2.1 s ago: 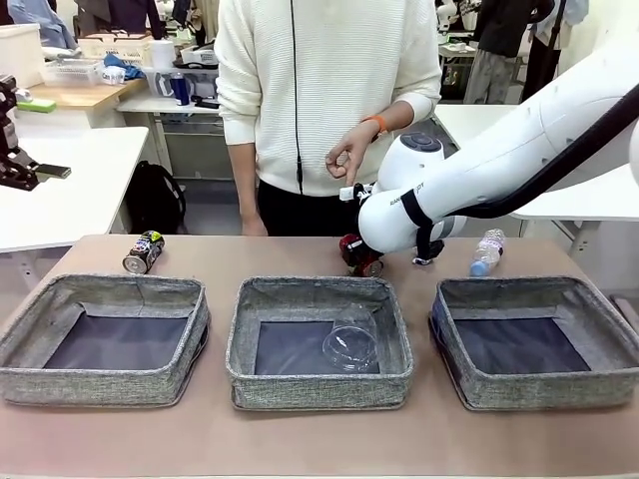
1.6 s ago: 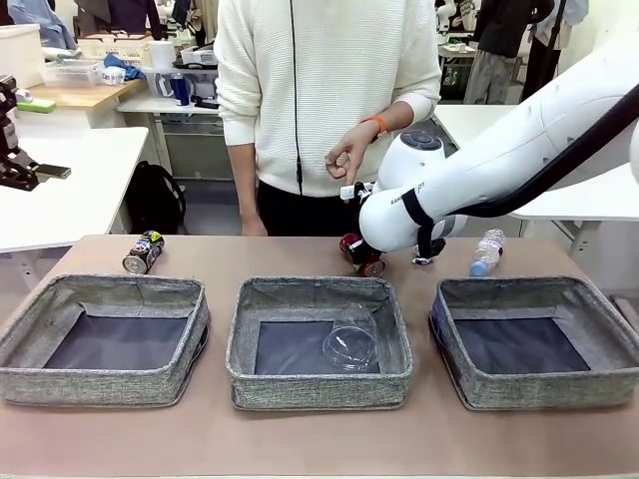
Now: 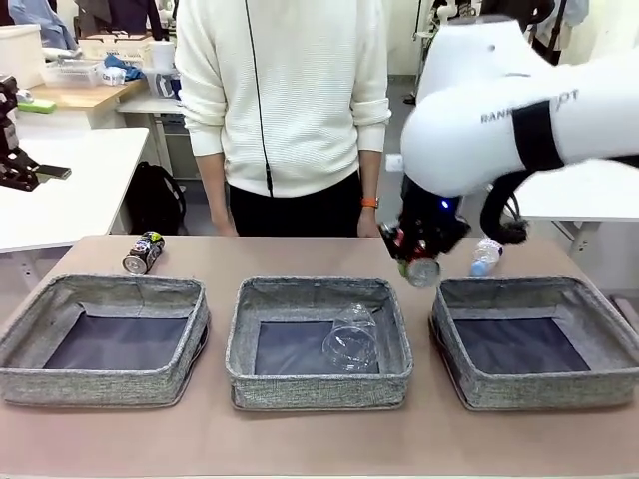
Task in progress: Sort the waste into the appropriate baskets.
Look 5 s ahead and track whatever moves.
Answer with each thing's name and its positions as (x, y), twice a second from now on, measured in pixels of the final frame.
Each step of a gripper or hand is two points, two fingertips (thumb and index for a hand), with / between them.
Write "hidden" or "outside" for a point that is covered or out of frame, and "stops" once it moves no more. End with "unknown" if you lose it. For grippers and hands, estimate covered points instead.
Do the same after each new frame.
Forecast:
crushed red can: (418, 262) (352, 172) (337, 132) (335, 83) (333, 70) (332, 70) (332, 70) (332, 70) (332, 70) (332, 70) (399, 153)
hand on the left: (237, 244)/(230, 259) (244, 244)/(237, 259) (268, 244)/(261, 259) (283, 245)/(275, 261) (283, 245)/(274, 260) (271, 244)/(263, 259) (266, 244)/(258, 259) (261, 243)/(253, 258) (256, 240)/(248, 255) (251, 237)/(242, 251) (251, 237)/(242, 251)
hand on the right: (360, 245)/(367, 260) (367, 245)/(373, 261) (380, 245)/(386, 262) (395, 245)/(399, 264) (394, 244)/(398, 264) (382, 238)/(385, 256) (371, 221)/(373, 240) (373, 198)/(377, 219) (409, 188)/(432, 212) (427, 200)/(476, 227) (428, 200)/(476, 228)
robot's right gripper: (423, 269)/(406, 271) (355, 182)/(333, 181) (347, 148)/(325, 147) (343, 103)/(319, 100) (342, 90)/(319, 88) (342, 91)/(318, 88) (342, 91)/(318, 88) (342, 91)/(318, 88) (342, 91)/(318, 88) (342, 91)/(318, 89) (400, 137)/(378, 136)

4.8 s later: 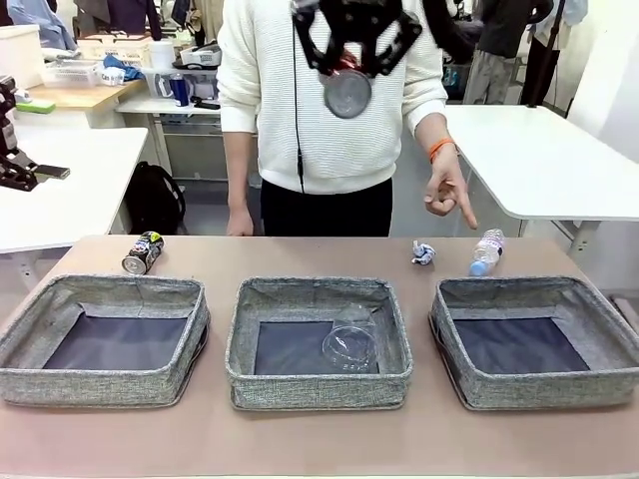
crushed red can: (345, 86) (478, 253) (533, 321) (536, 324) (521, 341) (511, 348) stops
hand on the left: (251, 237)/(242, 251) (252, 237)/(243, 251) (254, 238)/(246, 252) (258, 239)/(249, 253) (260, 239)/(251, 253) (259, 240)/(251, 255) (249, 241)/(242, 256) (235, 242)/(228, 257) (232, 242)/(225, 257) (237, 242)/(230, 257) (246, 242)/(238, 257)
hand on the right: (427, 200)/(475, 228) (429, 201)/(476, 230) (429, 202)/(476, 231) (429, 202)/(476, 231) (429, 202)/(476, 231) (423, 201)/(463, 230) (374, 227)/(392, 239) (362, 241)/(371, 255) (360, 243)/(368, 258) (362, 241)/(370, 254) (366, 237)/(375, 247)
robot's right gripper: (353, 103)/(330, 101) (494, 242)/(472, 241) (554, 331)/(532, 330) (556, 331)/(524, 326) (560, 327)/(515, 320) (542, 314)/(483, 291) (481, 269)/(451, 212) (460, 195)/(474, 114) (462, 201)/(472, 121) stops

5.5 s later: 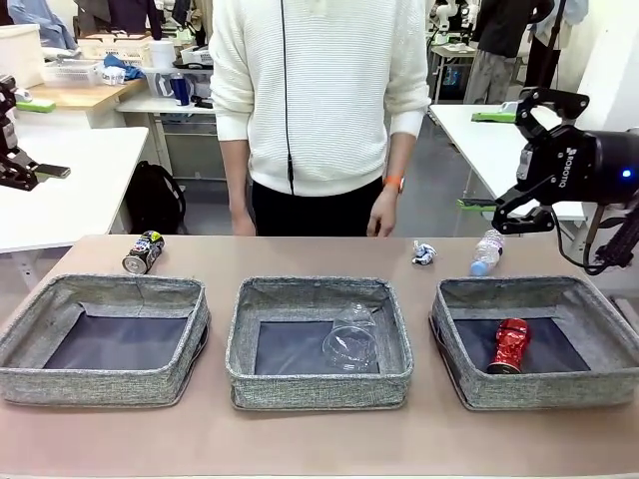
hand on the right: (369, 234)/(380, 241) (381, 203)/(397, 226) (384, 199)/(410, 223) (386, 197)/(419, 222) stops
robot's right gripper: (461, 199)/(473, 120) (461, 199)/(473, 120) (461, 209)/(468, 132) (492, 261)/(455, 224) (566, 191)/(513, 189) (545, 197)/(496, 197) (479, 226)/(441, 230) (466, 235)/(430, 239) (453, 243)/(419, 246) (451, 248)/(419, 251) (444, 251)/(413, 253)

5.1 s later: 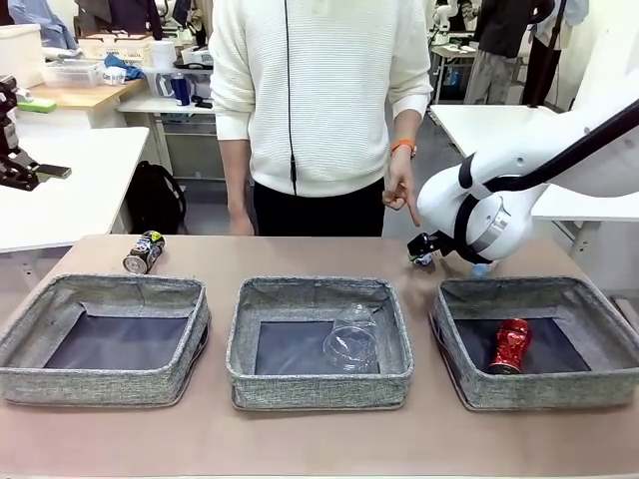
crumpled white paper: (423, 253) (424, 253) (420, 250) (434, 248) (455, 224) (453, 220) (412, 193) (357, 146) (348, 145) (339, 145) (346, 118)
hand on the left: (254, 242)/(246, 256) (254, 242)/(246, 256) (254, 242)/(246, 256) (254, 242)/(246, 256) (255, 242)/(247, 256) (248, 242)/(241, 257) (236, 243)/(229, 258) (238, 244)/(231, 259) (251, 245)/(244, 260) (265, 245)/(258, 260) (265, 245)/(258, 260)
hand on the right: (386, 199)/(418, 226) (385, 199)/(417, 225) (384, 198)/(416, 224) (384, 197)/(416, 223) (380, 203)/(381, 214) (370, 237)/(375, 249) (360, 244)/(368, 259) (361, 245)/(368, 261) (373, 245)/(379, 262) (384, 245)/(389, 262) (387, 245)/(391, 262)
robot's right gripper: (440, 252)/(414, 254) (430, 255)/(425, 255) (428, 254)/(423, 255) (434, 255)/(431, 255) (471, 237)/(468, 237) (458, 227)/(455, 227) (420, 199)/(416, 200) (354, 146)/(350, 146) (330, 135)/(324, 136) (346, 152)/(341, 152) (373, 136)/(367, 137)

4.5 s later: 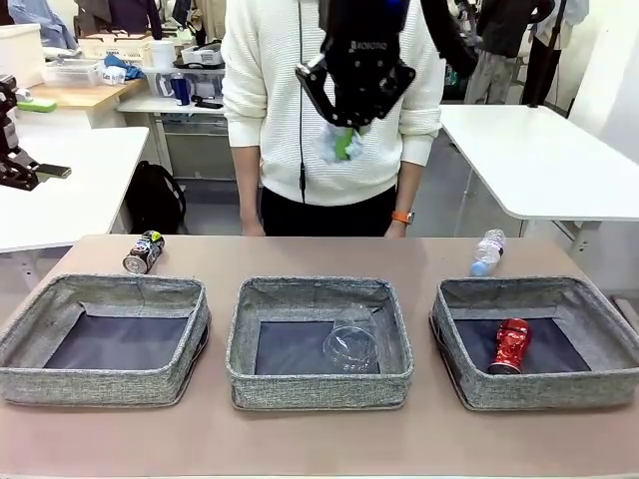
crumpled white paper: (339, 145) (346, 118) (306, 91) (298, 94) (299, 94) (298, 94) (299, 94) (299, 94) (298, 94) (235, 157) (178, 217)
hand on the left: (265, 245)/(258, 260) (265, 245)/(258, 260) (266, 245)/(259, 260) (266, 245)/(259, 260) (266, 245)/(259, 260) (265, 244)/(258, 259) (267, 222)/(272, 228) (220, 213)/(165, 221) (213, 220)/(155, 237) stops
robot's left gripper: (54, 113)/(68, 171) (54, 113)/(68, 171) (54, 113)/(68, 171) (54, 113)/(68, 171) (54, 113)/(68, 171) (54, 113)/(68, 171) (54, 113)/(68, 171) (54, 113)/(68, 171) (54, 113)/(68, 171) (53, 122)/(66, 179) outside/(2, 244)
robot's right gripper: (346, 152)/(341, 152) (373, 136)/(367, 137) (315, 104)/(308, 103) (314, 106)/(306, 105) (314, 106)/(306, 105) (314, 106)/(306, 105) (314, 106)/(306, 105) (314, 106)/(306, 105) (314, 106)/(306, 105) (304, 113)/(297, 112) (163, 268)/(156, 268)

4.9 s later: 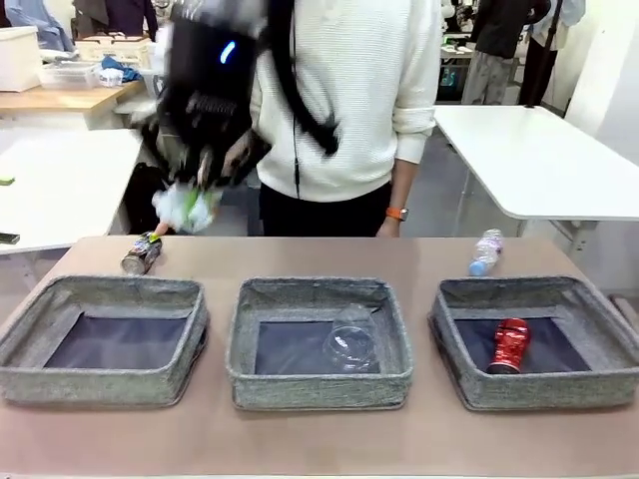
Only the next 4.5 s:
crumpled white paper: (186, 208) (148, 252) (109, 297) (105, 329) (108, 358) (110, 369) stops
hand on the left: (210, 220)/(151, 239) outside outside outside outside outside outside (231, 245)/(223, 259) (238, 245)/(231, 259) (255, 244)/(248, 259)
hand on the right: (376, 244)/(382, 261) outside outside outside outside outside outside outside (357, 245)/(364, 261) (366, 245)/(372, 261)
robot's left gripper: (11, 185)/(16, 237) outside outside outside outside outside outside outside (7, 201)/(19, 260) (52, 260)/(54, 322)
robot's right gripper: (193, 228)/(187, 227) (108, 332)/(102, 332) (112, 320)/(106, 320) (148, 304)/(93, 308) (152, 301)/(97, 305) (167, 293)/(102, 294) (270, 302)/(191, 300) (307, 308)/(225, 305) (359, 291)/(305, 242) (439, 179)/(423, 91)

